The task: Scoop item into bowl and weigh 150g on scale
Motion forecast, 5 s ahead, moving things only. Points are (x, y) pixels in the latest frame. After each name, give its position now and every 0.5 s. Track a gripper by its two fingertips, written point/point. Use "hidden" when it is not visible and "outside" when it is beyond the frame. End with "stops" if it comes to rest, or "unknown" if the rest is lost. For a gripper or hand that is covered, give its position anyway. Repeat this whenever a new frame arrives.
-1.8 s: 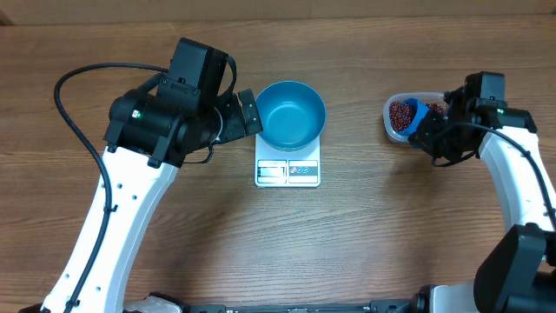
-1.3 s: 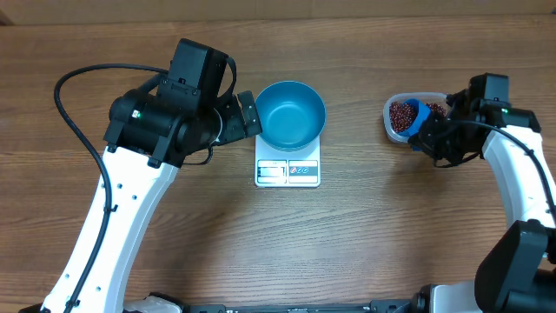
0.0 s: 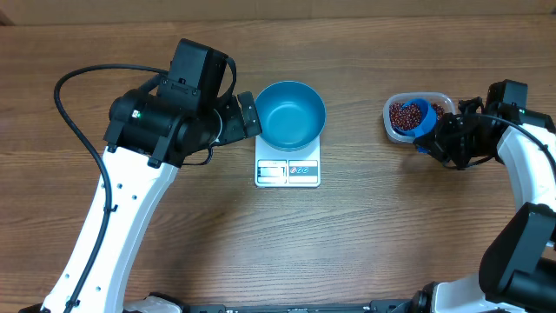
blue plastic scoop: (417, 120) (420, 120) (424, 120) (430, 121) (428, 120) (428, 112) (428, 104) (428, 96) (428, 91) stops
robot's left gripper: (204, 134)/(253, 118) (204, 134)/(253, 118) (204, 134)/(253, 118) (204, 134)/(253, 118) (204, 134)/(253, 118) (204, 134)/(253, 118) (205, 134)/(253, 118) (210, 135)/(258, 120) (250, 142)/(256, 142) (266, 144)/(266, 144) (283, 157)/(283, 157)
robot's right gripper: (417, 145)/(417, 145) (421, 143)/(421, 143) (427, 145)/(427, 145) (434, 144)/(434, 144) (433, 140)/(433, 140) (434, 133)/(434, 133) (433, 128)/(433, 128) (434, 118)/(434, 118) stops

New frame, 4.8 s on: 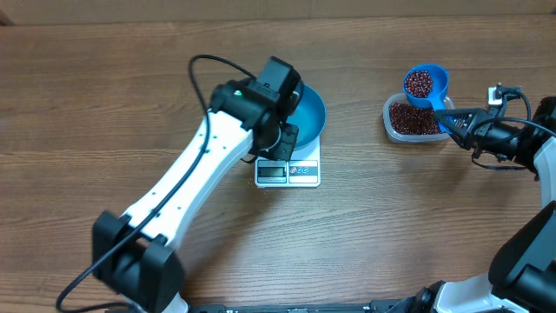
robot's left gripper: (278, 150)/(278, 150) (292, 164)/(292, 164) (294, 164)/(294, 164) (294, 169)/(294, 169) (300, 168)/(300, 168) (300, 171)/(300, 171) (294, 178)/(294, 178) (297, 170)/(297, 170) stops

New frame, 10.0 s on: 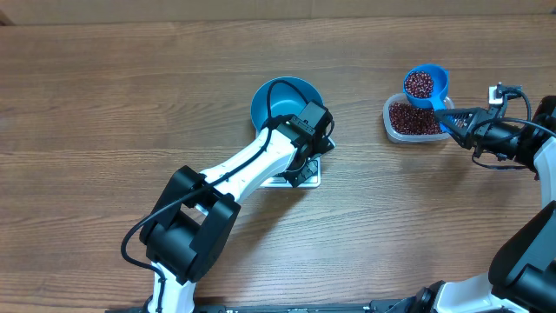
robot's left gripper: (293, 169)/(293, 169) (297, 160)/(297, 160) (294, 162)/(294, 163) (294, 156)/(294, 156) (285, 159)/(285, 160) (268, 153)/(268, 154) (259, 148)/(259, 149) (256, 148)/(256, 149) (255, 158)/(255, 158) (252, 149)/(253, 149) (237, 131)/(264, 168)

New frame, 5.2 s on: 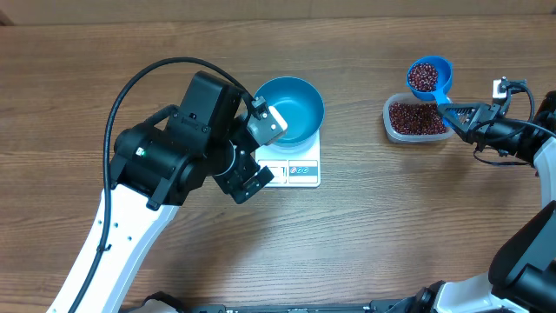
blue plastic scoop: (433, 83) (433, 83) (433, 83) (433, 83) (433, 83) (433, 82) (417, 78) (391, 72) (361, 77) (328, 95) (311, 105)
robot's right gripper: (439, 110)/(439, 110) (439, 109)/(439, 109) (439, 109)/(439, 109) (439, 109)/(439, 109) (439, 109)/(439, 109) (439, 109)/(439, 109) (439, 108)/(439, 108) (410, 94)/(410, 94) (371, 102)/(371, 102) (342, 120)/(342, 120) (328, 128)/(328, 128)

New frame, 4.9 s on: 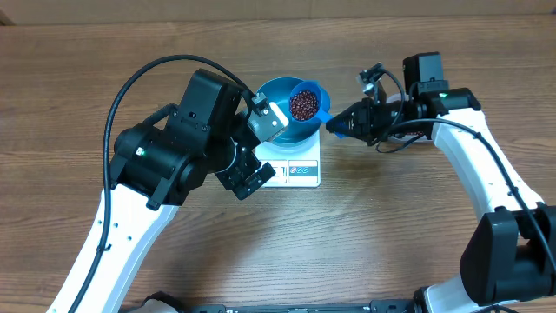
blue plastic scoop: (313, 105) (304, 106) (298, 107) (300, 107) (301, 107) (303, 107) (303, 108) (301, 107) (302, 106) (304, 103) (303, 101)
robot's right gripper: (329, 127)/(329, 127) (321, 127)/(321, 127) (316, 128)/(316, 128) (316, 130)/(316, 130) (317, 126)/(317, 126) (319, 126)/(319, 126) (322, 127)/(322, 127) (316, 126)/(316, 126) (319, 124)/(319, 123) (322, 121)/(322, 121) (322, 119)/(322, 119)

